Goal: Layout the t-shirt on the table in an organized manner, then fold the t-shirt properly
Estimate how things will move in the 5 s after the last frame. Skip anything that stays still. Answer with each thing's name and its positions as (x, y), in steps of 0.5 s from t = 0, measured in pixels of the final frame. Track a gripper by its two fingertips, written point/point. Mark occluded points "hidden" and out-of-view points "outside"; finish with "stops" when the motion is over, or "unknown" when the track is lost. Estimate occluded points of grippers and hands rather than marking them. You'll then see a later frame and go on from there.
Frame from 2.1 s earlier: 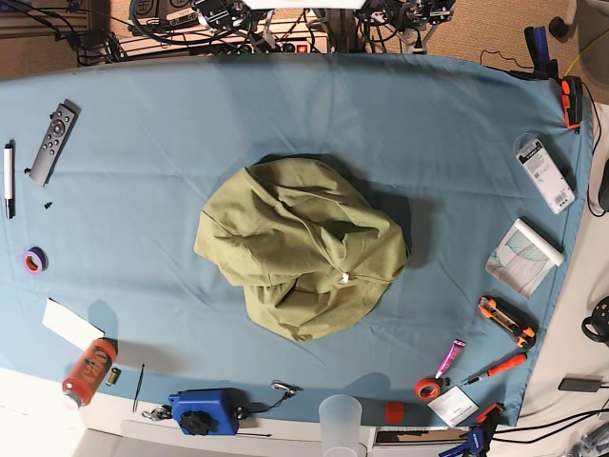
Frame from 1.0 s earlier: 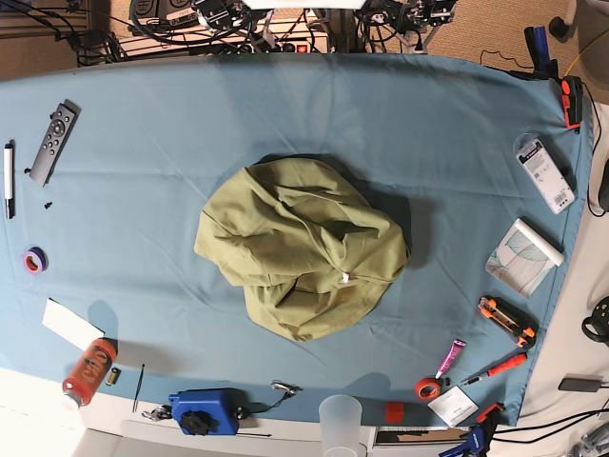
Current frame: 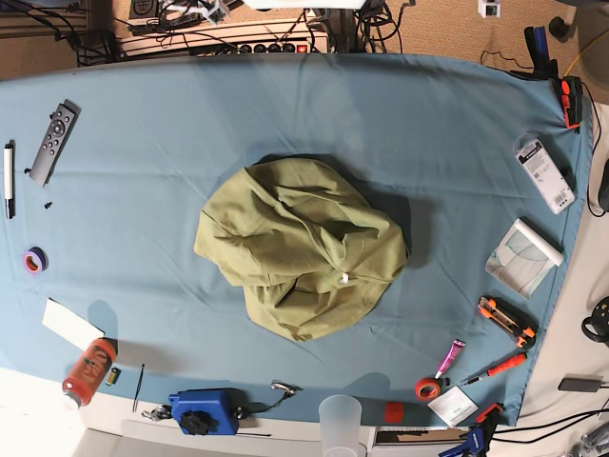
robot's left gripper: outside outside outside (486, 43)/(484, 43) (481, 125)/(480, 125) (491, 164)/(452, 148) (493, 173)/(453, 157) (487, 173)/(448, 158) (487, 173)/(448, 158) (490, 194)/(450, 179) (490, 194)/(450, 179)
robot's right gripper: outside outside outside (199, 55)/(199, 55) (185, 106)/(185, 106) (187, 114)/(165, 126) (216, 156)/(195, 170) (236, 174)/(216, 190) (240, 191)/(239, 192) (203, 218)/(203, 218) (243, 202)/(222, 218)

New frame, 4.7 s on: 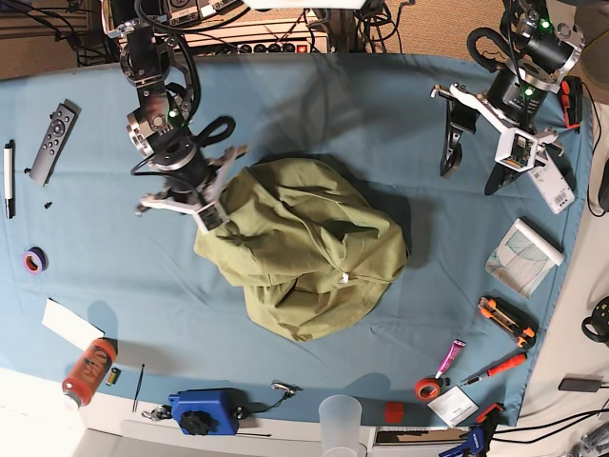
olive green t-shirt: (302, 248) (302, 248) (301, 250) (297, 255) (295, 258) (289, 247) (283, 232) (278, 224) stops
robot's left gripper: (490, 194)/(450, 179) (490, 194)/(450, 179) (489, 194)/(449, 179) (489, 194)/(449, 179) (489, 194)/(449, 179) (416, 194)/(382, 171) (367, 216)/(336, 188) (357, 238)/(330, 212) (358, 231)/(339, 211) (350, 239)/(347, 236) (360, 232)/(341, 213)
robot's right gripper: (211, 208)/(210, 208) (260, 175)/(240, 193) (264, 184)/(247, 201) (244, 205)/(241, 207) (238, 223)/(235, 225) (238, 167)/(235, 169) (229, 140)/(226, 142) (222, 118)/(220, 120) (221, 117)/(218, 118) (235, 114)/(221, 126) (218, 140)/(203, 150)

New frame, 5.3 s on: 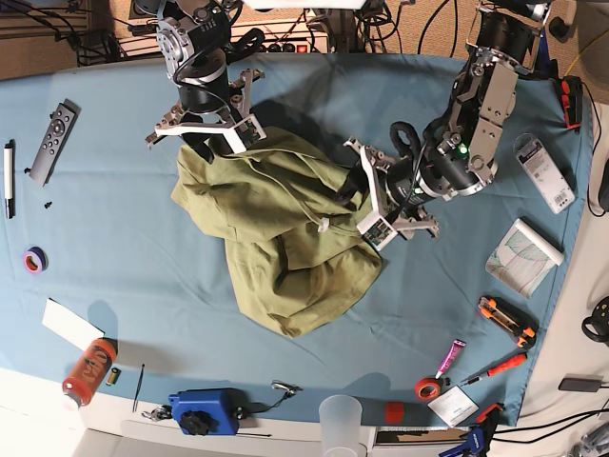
olive green t-shirt: (278, 225) (278, 225) (278, 225) (278, 223) (282, 216) (282, 215) (281, 215) (284, 218) (284, 227) (273, 273) (284, 288)
robot's left gripper: (361, 230)/(337, 207) (379, 242)/(354, 222) (363, 229)/(362, 228) (357, 216)/(356, 215) (381, 164)/(380, 163) (385, 172)/(384, 171) (382, 171)/(381, 171) (380, 174)/(379, 173) (378, 205)/(377, 205) (384, 328)/(383, 328) (392, 382)/(391, 382)
robot's right gripper: (218, 140)/(203, 150) (216, 146)/(200, 156) (214, 150)/(198, 159) (209, 182)/(192, 190) (201, 166)/(185, 176) (236, 119)/(224, 132) (236, 136)/(223, 150) (212, 161)/(211, 162) (174, 271)/(172, 271) (146, 309)/(145, 309) (118, 400)/(118, 400)

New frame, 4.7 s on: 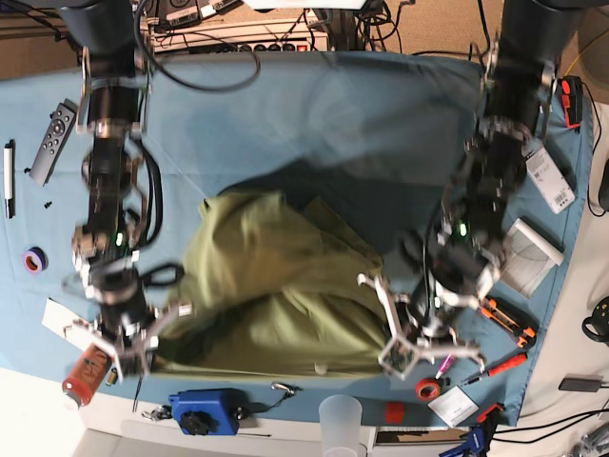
olive green t-shirt: (269, 295) (294, 282) (302, 268) (270, 247) (272, 237) stops
robot's left gripper: (395, 378)/(394, 377) (382, 360)/(381, 359) (232, 272)/(231, 271) (121, 181)/(120, 180) (157, 241)/(142, 212) (302, 302)/(277, 283) (416, 261)/(389, 246) (430, 247)/(403, 234) (430, 248)/(403, 235) (429, 250)/(401, 237) (424, 244)/(397, 230)
robot's right gripper: (142, 356)/(141, 356) (118, 389)/(117, 389) (71, 345)/(71, 345) outside outside (47, 299)/(23, 297) (168, 250)/(146, 258) (218, 231)/(196, 241) (195, 229)/(195, 229) (188, 246)/(174, 250) (234, 240)/(217, 250)

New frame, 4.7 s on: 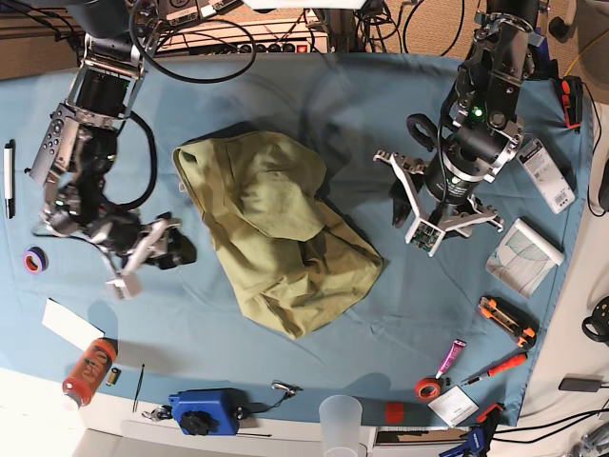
olive green t-shirt: (274, 230) (270, 233) (266, 236) (173, 253) (164, 251) (166, 251) (170, 248) (166, 243) (165, 241) (165, 242) (176, 243)
robot's left gripper: (426, 245)/(399, 231) (424, 246)/(397, 232) (423, 247)/(396, 233) (401, 245)/(374, 229) (284, 254)/(264, 235) (243, 278)/(224, 263) (262, 287)/(241, 274) (249, 280)/(230, 265) (223, 257)/(206, 240) (208, 220)/(196, 201) (258, 272)/(241, 259)
robot's right gripper: (195, 248)/(178, 254) (238, 239)/(229, 244) (204, 256)/(203, 256) (103, 266)/(102, 266) (95, 241)/(94, 241) (107, 234)/(106, 234) (139, 228)/(138, 228) (114, 214)/(112, 214) (114, 210)/(113, 210) (118, 213)/(108, 213) (149, 215)/(139, 216)

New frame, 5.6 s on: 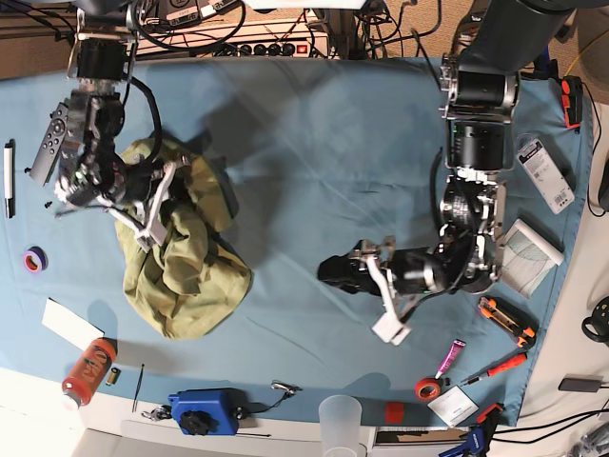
olive green t-shirt: (181, 240) (212, 252) (243, 259) (271, 258) (288, 257) (288, 257) (288, 257) (288, 257) (291, 259) (303, 268) (312, 276)
robot's left gripper: (336, 290)/(320, 283) (358, 282)/(342, 274) (414, 282)/(399, 275) (416, 260)/(400, 253) (450, 269)/(435, 265) (382, 287)/(370, 280) (324, 254)/(314, 241) (314, 254)/(298, 233) (310, 245)/(298, 232) (411, 318)/(410, 317) (479, 319)/(474, 318)
robot's right gripper: (184, 180)/(182, 181) (261, 228)/(260, 229) (345, 283)/(343, 285) (373, 324)/(358, 340) (327, 368)/(310, 380) (185, 323)/(169, 328) (134, 283)/(118, 288) (131, 284)/(115, 288) (131, 284)/(115, 288) (127, 266)/(111, 271) (155, 210)/(142, 214)

